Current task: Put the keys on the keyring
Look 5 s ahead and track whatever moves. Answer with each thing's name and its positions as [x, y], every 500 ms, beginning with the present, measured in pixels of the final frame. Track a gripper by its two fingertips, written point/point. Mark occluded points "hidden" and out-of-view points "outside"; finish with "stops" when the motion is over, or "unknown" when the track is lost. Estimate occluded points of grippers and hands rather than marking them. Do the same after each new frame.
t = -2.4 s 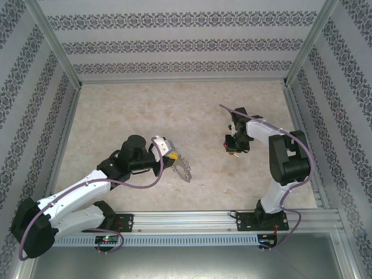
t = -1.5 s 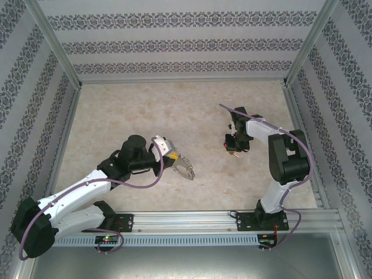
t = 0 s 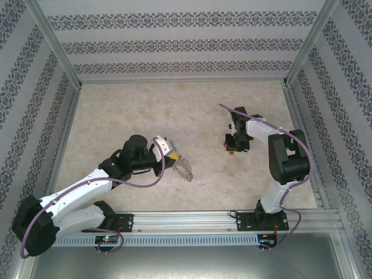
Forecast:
metal keyring plate with small rings: [183, 167] [183, 167] [182, 167] [182, 167] [182, 168] [184, 169] [186, 171] [187, 173] [186, 174] stops
key with red tag: [231, 150] [231, 150] [231, 150] [230, 149] [226, 143] [214, 150] [202, 160] [194, 166] [189, 169] stops
robot's left gripper: [178, 158]/[178, 158] [178, 158]/[178, 158] [178, 158]/[178, 158] [178, 158]/[178, 158] [178, 158]/[178, 158] [180, 160]/[180, 160] [184, 165]/[184, 165] stops
robot's right gripper: [229, 150]/[232, 150] [229, 150]/[232, 150] [230, 150]/[232, 150] [231, 150]/[231, 150] [228, 137]/[228, 137] [217, 145]/[217, 145] [199, 160]/[200, 159] [193, 164]/[194, 164] [189, 166]/[189, 166] [187, 164]/[187, 164] [186, 164]/[186, 163]

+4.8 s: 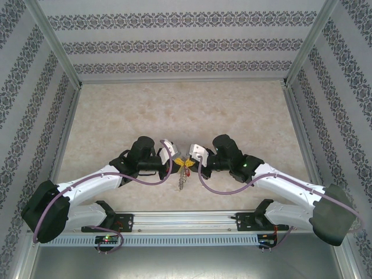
key with red tag: [187, 170] [187, 169] [187, 167] [187, 167] [187, 166] [185, 164] [187, 157] [187, 156] stops
robot's left gripper: [184, 165]/[184, 165] [184, 164]/[184, 164] [183, 164]/[183, 164] [183, 163]/[183, 163] [183, 163]/[183, 163] [181, 163]/[181, 163] [180, 163]/[180, 163] [177, 160]/[179, 163] [172, 160]/[176, 164] [164, 168]/[174, 169] [166, 174]/[175, 172]
robot's right gripper: [186, 164]/[186, 164] [186, 162]/[186, 162] [184, 161]/[184, 160] [185, 159]/[186, 158] [187, 158]/[187, 158] [187, 158]/[187, 158] [191, 154]/[191, 153] [220, 150]/[220, 150] [219, 154]/[222, 154] [199, 151]/[205, 150] [192, 160]/[198, 159]

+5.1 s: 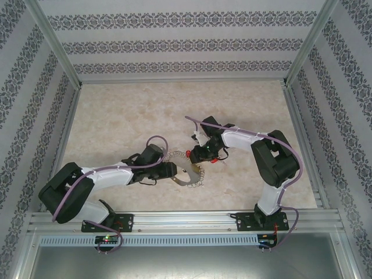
metal keyring plate with small rings: [185, 169] [187, 171] [187, 154] [187, 140] [185, 131] [183, 123] [182, 126] stops
key with red tag: [188, 155] [189, 154] hidden hidden hidden [195, 136] [194, 141] [193, 141] stops
robot's left gripper: [166, 174]/[176, 172] [169, 172]/[178, 171] [170, 166]/[180, 164] [172, 141]/[180, 140] [179, 121]/[179, 121] [175, 113]/[175, 113] [176, 121]/[176, 121] stops
robot's right gripper: [192, 162]/[198, 161] [189, 166]/[194, 165] [193, 161]/[194, 161] [195, 134]/[196, 134] [197, 125]/[200, 125] [213, 137]/[218, 132] [187, 156]/[188, 153] [182, 153]/[183, 149] stops

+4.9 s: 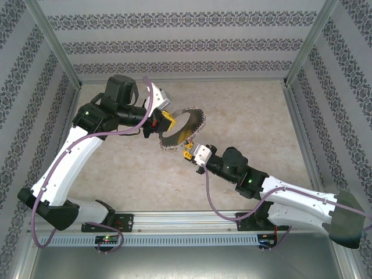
metal keyring plate with small rings: [182, 128] [182, 129] [181, 129] [181, 129] [181, 129] [181, 128] [179, 129] [179, 138] [176, 154] [176, 162] [179, 167]
robot's left gripper: [175, 123]/[175, 123] [175, 123]/[175, 123] [175, 123]/[175, 123] [174, 124]/[174, 124] [174, 123]/[174, 123] [175, 122]/[175, 122] [172, 121]/[172, 121] [171, 133]/[171, 133] [164, 157]/[169, 155] [152, 161]/[161, 158] [158, 155]/[164, 159]
robot's right gripper: [183, 150]/[185, 147] [182, 151]/[184, 148] [182, 150]/[184, 146] [181, 148]/[182, 145] [179, 146]/[181, 142] [181, 143]/[182, 142] [184, 143]/[184, 143] [191, 152]/[191, 151] [188, 160]/[188, 160] stops

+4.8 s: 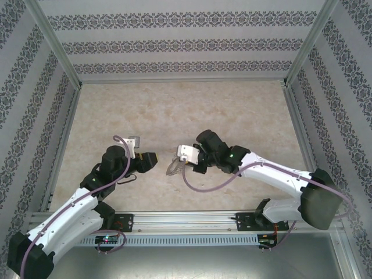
metal keyring plate with small rings: [177, 163] [184, 173] [186, 176] [188, 179] [187, 179] [187, 179] [189, 180] [190, 180] [187, 172] [183, 165] [179, 161]
robot's left gripper: [150, 154]/[158, 155] [167, 152]/[171, 159] [172, 156]/[174, 164] [184, 167]/[184, 174] [187, 171]/[187, 177] [187, 172]/[186, 176] [189, 172]/[189, 177] [190, 174]/[189, 177] [181, 169]/[182, 177] [173, 164]/[178, 174] [173, 165]/[175, 169]
robot's right gripper: [186, 160]/[186, 159] [186, 163]/[186, 162] [185, 167]/[185, 167] [190, 177]/[190, 176] [191, 176]/[191, 175] [192, 176]/[192, 175] [192, 176]/[192, 175] [192, 175]/[192, 175] [190, 172]/[190, 172] [183, 166]/[183, 165] [184, 164]/[184, 164]

